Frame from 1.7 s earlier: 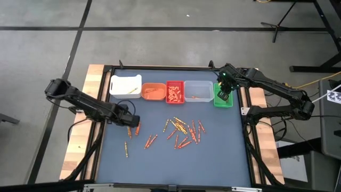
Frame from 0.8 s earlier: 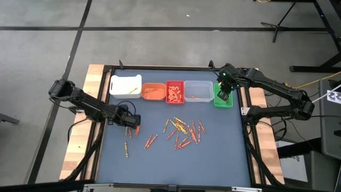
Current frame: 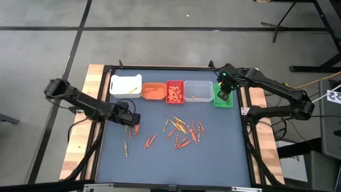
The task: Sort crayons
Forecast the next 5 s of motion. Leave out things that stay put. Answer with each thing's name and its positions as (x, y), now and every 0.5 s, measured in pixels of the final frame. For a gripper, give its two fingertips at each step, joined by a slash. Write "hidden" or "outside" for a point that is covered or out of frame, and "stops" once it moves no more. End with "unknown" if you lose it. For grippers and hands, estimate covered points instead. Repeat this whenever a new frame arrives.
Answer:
robot's left gripper: (129, 119)/(129, 119) (135, 105)/(135, 105) (143, 87)/(143, 87) (141, 78)/(141, 79) (137, 78)/(137, 79) stops
robot's right gripper: (222, 88)/(224, 85) (221, 89)/(223, 86) (215, 92)/(216, 89) (211, 95)/(213, 93) (203, 108)/(204, 105) (201, 121)/(203, 118) (197, 131)/(200, 129) (196, 135)/(198, 133) stops

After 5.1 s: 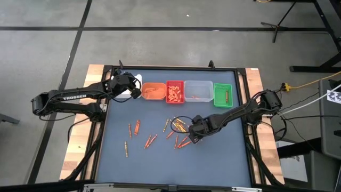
red crayon: (200, 134) (201, 134) (202, 133) (202, 133) hidden hidden hidden hidden hidden (201, 87) (201, 87)
robot's right gripper: (198, 134)/(200, 132) (198, 134)/(200, 132) (198, 133)/(200, 132) (199, 133)/(199, 132) (196, 112)/(196, 111) (198, 93)/(198, 93) (198, 90)/(198, 90) (197, 92)/(199, 88) (196, 100)/(198, 96) (199, 117)/(202, 113) (201, 129)/(204, 125)

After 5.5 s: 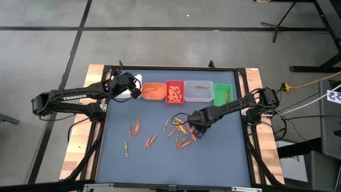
red-orange crayon: hidden hidden (206, 125) hidden hidden hidden hidden (217, 100) stops
robot's left gripper: (135, 78)/(137, 80) (135, 78)/(137, 80) (135, 78)/(137, 80) (135, 78)/(137, 80) (141, 87)/(143, 89) (138, 109)/(140, 111) (130, 121)/(132, 122) (127, 129)/(130, 130) (128, 130)/(131, 131) stops
robot's right gripper: (201, 129)/(204, 125) (202, 127)/(203, 125) (203, 125)/(203, 125) (211, 110)/(211, 110) (220, 94)/(221, 94) (221, 95)/(223, 92) (220, 95)/(223, 92) (218, 94)/(221, 91) stops

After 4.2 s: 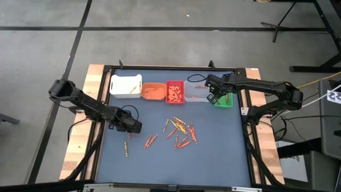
orange crayon: (129, 132) hidden hidden hidden hidden hidden hidden hidden hidden (156, 91) (156, 91)
robot's left gripper: (128, 130)/(131, 131) (129, 130)/(130, 130) (131, 127)/(131, 127) (144, 112)/(144, 112) (151, 96)/(151, 96) (152, 87)/(152, 87) (150, 84)/(151, 86) (151, 87)/(153, 90) stops
robot's right gripper: (216, 93)/(219, 90) (216, 93)/(219, 90) (216, 93)/(219, 90) (215, 92)/(218, 90) (214, 92)/(217, 89) (213, 91)/(216, 89) (209, 94)/(212, 92) (201, 103)/(203, 100) (197, 116)/(199, 113) (197, 119)/(199, 117) (193, 124)/(195, 122)

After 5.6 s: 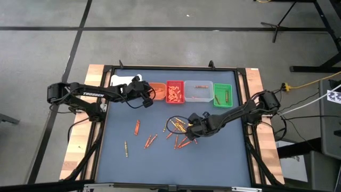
robot's right gripper: (192, 126)/(194, 123) (191, 126)/(193, 124) (190, 127)/(193, 124) (192, 125)/(192, 125) (194, 124)/(194, 124) (208, 109)/(208, 108) (221, 93)/(221, 92) (226, 86)/(227, 86) (225, 89)/(225, 89) (220, 94)/(220, 94) (219, 94)/(220, 94)

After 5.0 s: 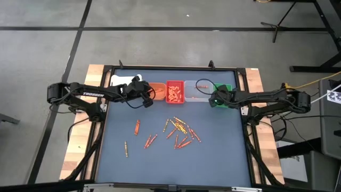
robot's left gripper: (151, 87)/(153, 90) (152, 88)/(153, 91) (156, 105)/(158, 108) (154, 127)/(155, 130) (150, 137)/(151, 140) (150, 134)/(151, 137) (149, 134)/(150, 138) (149, 135)/(149, 136) (149, 135)/(150, 135) (153, 129)/(153, 129) (160, 103)/(160, 103)

